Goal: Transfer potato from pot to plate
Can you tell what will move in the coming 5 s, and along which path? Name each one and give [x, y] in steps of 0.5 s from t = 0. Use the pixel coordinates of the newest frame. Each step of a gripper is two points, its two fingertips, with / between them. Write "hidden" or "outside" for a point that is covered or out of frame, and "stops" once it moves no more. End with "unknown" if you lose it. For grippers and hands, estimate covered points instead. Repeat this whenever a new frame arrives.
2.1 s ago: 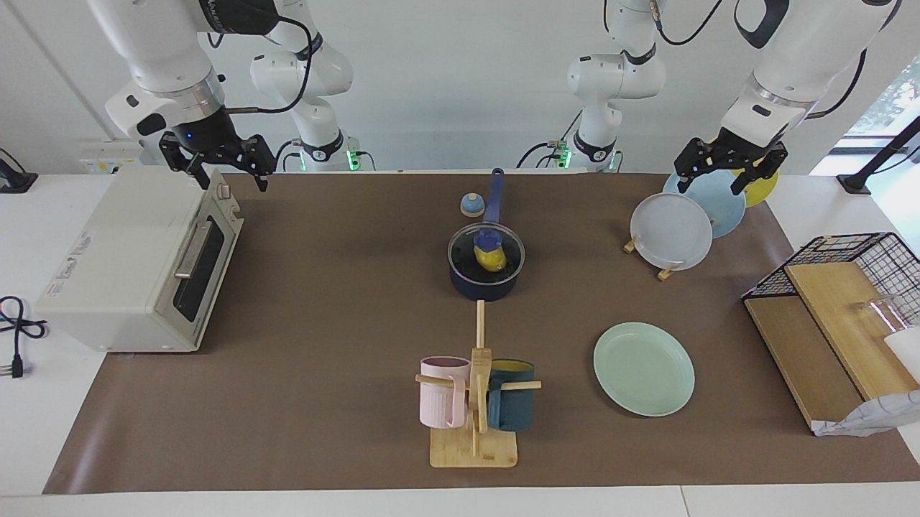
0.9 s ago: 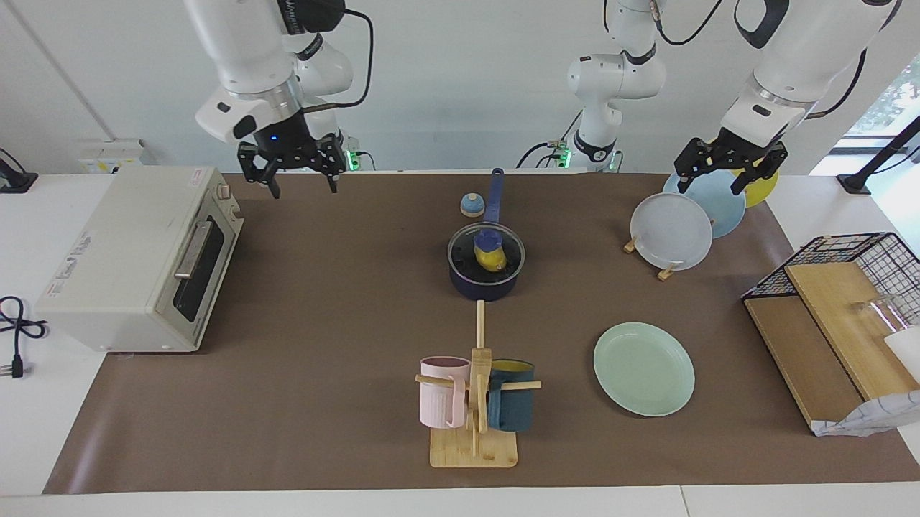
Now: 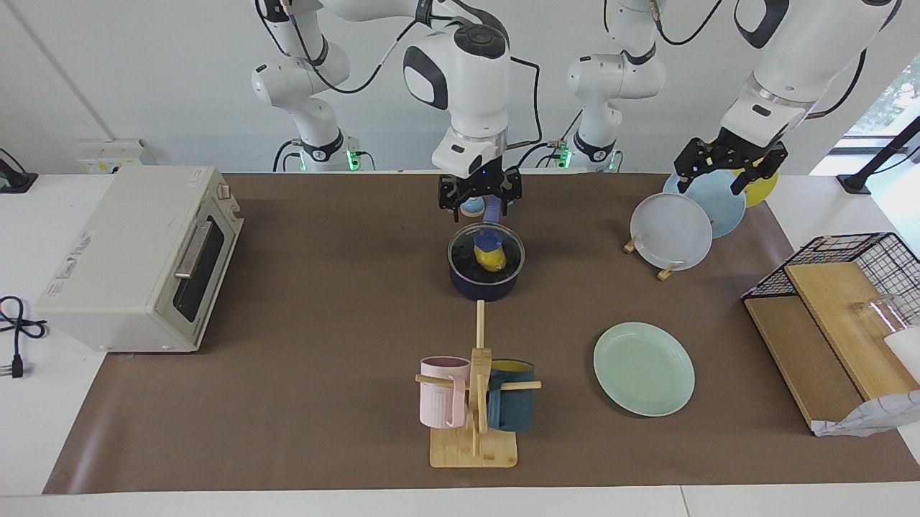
glass lid with blue knob: [486, 251] [486, 251] [486, 251] [486, 251] [485, 252] [485, 250] [441, 266] [362, 286] [302, 304] [286, 308] [286, 307]
robot's left gripper: [685, 189]/[734, 190] [685, 189]/[734, 190] [685, 189]/[734, 190] [685, 189]/[734, 190] [685, 189]/[734, 190] [685, 189]/[734, 190] [685, 189]/[734, 190] [685, 189]/[734, 190] [683, 188]/[733, 189] [631, 180]/[680, 185] [536, 189]/[580, 192]
robot's right gripper: [462, 224]/[505, 218] [476, 241]/[515, 234] [471, 247]/[509, 241] [468, 249]/[506, 243] [470, 250]/[501, 246] [474, 250]/[501, 246] [435, 258]/[465, 254] [332, 284]/[363, 279] [272, 306]/[302, 299] [268, 306]/[297, 299] [260, 305]/[302, 295]

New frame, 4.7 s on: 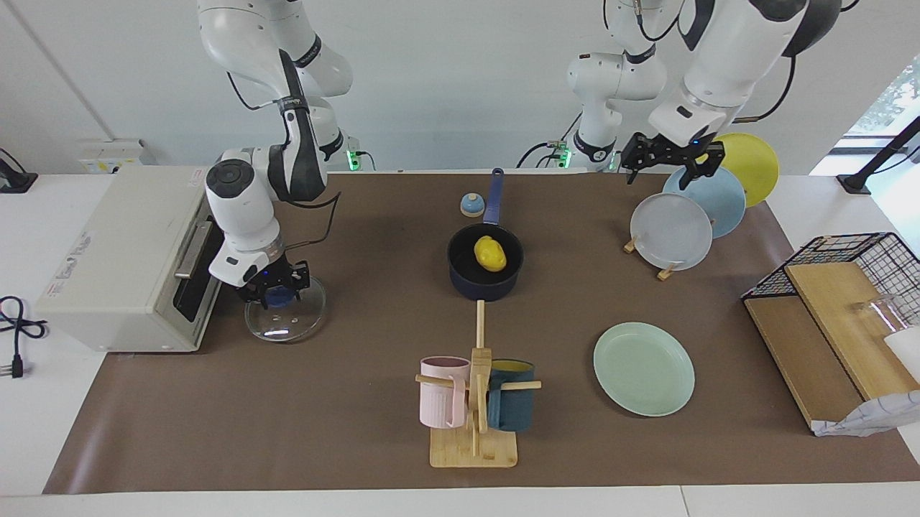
yellow potato: [490, 254] [490, 254] [490, 254] [490, 254] [489, 255] [484, 256] [480, 257] [484, 257] [522, 253] [622, 296] [655, 341]
robot's left gripper: [604, 180]/[652, 185] [510, 198]/[552, 200] [470, 239]/[509, 237] [467, 246]/[503, 242] [462, 250]/[497, 246] [460, 250]/[494, 247] [465, 252]/[488, 250] [472, 251]/[495, 248] [518, 245]/[544, 241] [625, 280]/[653, 278] [643, 347]/[669, 345]
robot's right gripper: [268, 306]/[297, 299] [256, 304]/[299, 294] [227, 237]/[279, 230] [199, 199]/[253, 194] [216, 195]/[269, 193] [214, 198]/[266, 196] [208, 198]/[261, 197] [207, 197]/[260, 196] [201, 197]/[254, 196] stops

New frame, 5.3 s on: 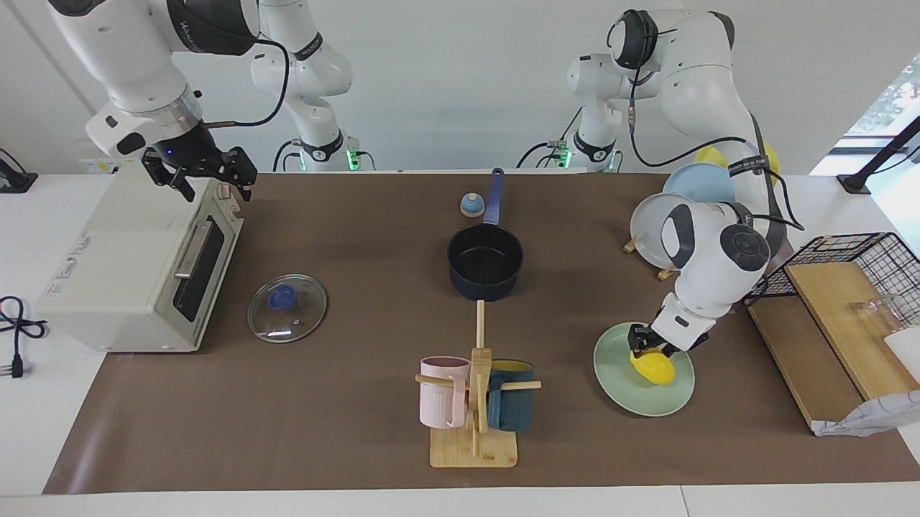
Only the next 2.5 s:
robot's left gripper: [638, 354]/[664, 353] [639, 350]/[683, 351] [686, 260]/[733, 257] [683, 198]/[729, 196] [678, 191]/[723, 189] [677, 187]/[725, 185]

